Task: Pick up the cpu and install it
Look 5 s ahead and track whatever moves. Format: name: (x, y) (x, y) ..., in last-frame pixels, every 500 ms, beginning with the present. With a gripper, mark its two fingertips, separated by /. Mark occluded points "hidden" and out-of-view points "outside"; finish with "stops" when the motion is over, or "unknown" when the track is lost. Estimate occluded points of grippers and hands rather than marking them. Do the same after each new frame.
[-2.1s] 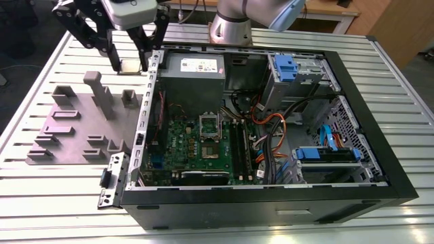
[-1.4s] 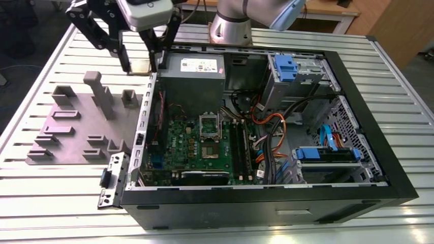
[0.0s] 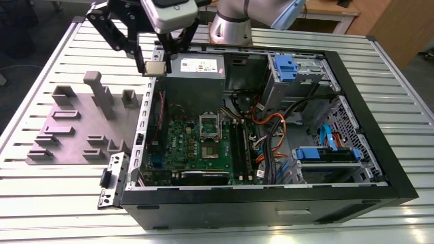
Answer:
square silver CPU: (155, 68) (160, 69) (165, 69) (171, 69) (176, 70) (181, 70) (187, 70) (191, 71) (195, 71) stops
gripper: (170, 73)/(146, 73) (175, 73)/(152, 73) (181, 73)/(157, 73) (186, 73)/(162, 74) (191, 74)/(167, 74) (195, 74)/(172, 74) (200, 74)/(177, 74) (205, 74)/(182, 75) (209, 75)/(186, 75) stops

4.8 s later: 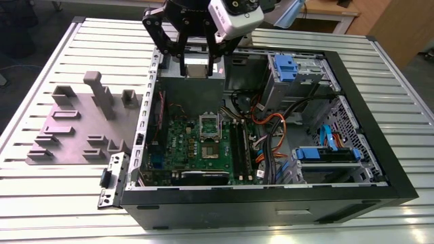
square silver CPU: (196, 71) (196, 72) (197, 73) (201, 75) (206, 76) (209, 76) stops
gripper: (209, 75)/(187, 75) (210, 75)/(187, 75) (210, 77)/(187, 77) (213, 78)/(190, 78) (220, 79)/(197, 79) (222, 80)/(200, 80) stops

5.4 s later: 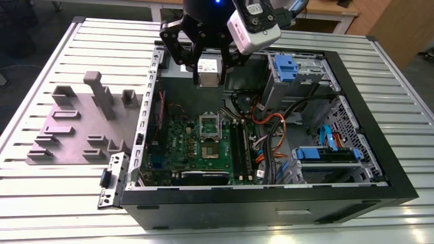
square silver CPU: (208, 80) (208, 81) (208, 82) (208, 82) (208, 83) (208, 83) (208, 84) (207, 85) (207, 87) stops
gripper: (221, 83)/(199, 83) (221, 84)/(199, 84) (221, 84)/(199, 85) (221, 85)/(199, 85) (221, 86)/(199, 86) (221, 86)/(199, 87) (221, 87)/(199, 87) (220, 88)/(199, 88) (220, 90)/(199, 90) stops

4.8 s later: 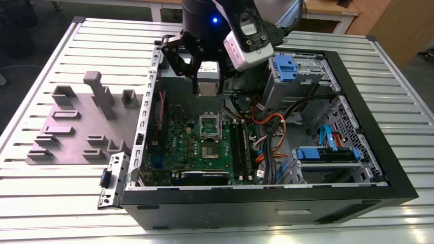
square silver CPU: (207, 89) (207, 90) (207, 90) (207, 90) (207, 93) (207, 96) (207, 99) (207, 101) stops
gripper: (220, 93)/(199, 93) (220, 93)/(199, 93) (220, 93)/(199, 93) (220, 93)/(199, 93) (220, 95)/(199, 95) (219, 98)/(199, 98) (219, 102)/(199, 102) stops

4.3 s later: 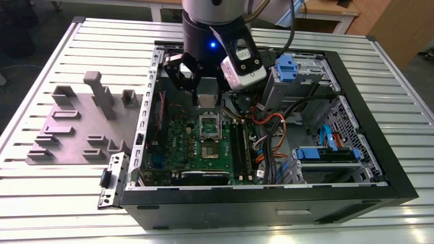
square silver CPU: (207, 101) (207, 103) (207, 104) (207, 106) (209, 110) (210, 112) (210, 115) (210, 117) stops
gripper: (219, 104)/(199, 104) (219, 104)/(199, 104) (219, 107)/(200, 107) (220, 110)/(201, 110) (221, 112)/(202, 113) (222, 114)/(203, 115) (222, 117)/(204, 117) (222, 119)/(204, 119) stops

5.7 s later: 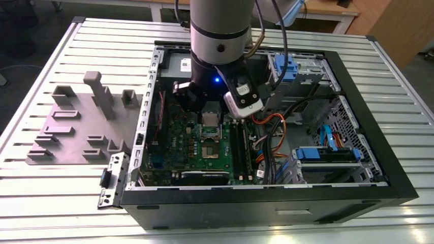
square silver CPU: (210, 119) (210, 121) (210, 121) (210, 122) (210, 124) (211, 125) (211, 127) (211, 128) stops
gripper: (222, 122)/(204, 122) (222, 123)/(204, 123) (222, 123)/(204, 124) (222, 125)/(204, 125) (222, 127)/(204, 127) (223, 129)/(205, 129) stops

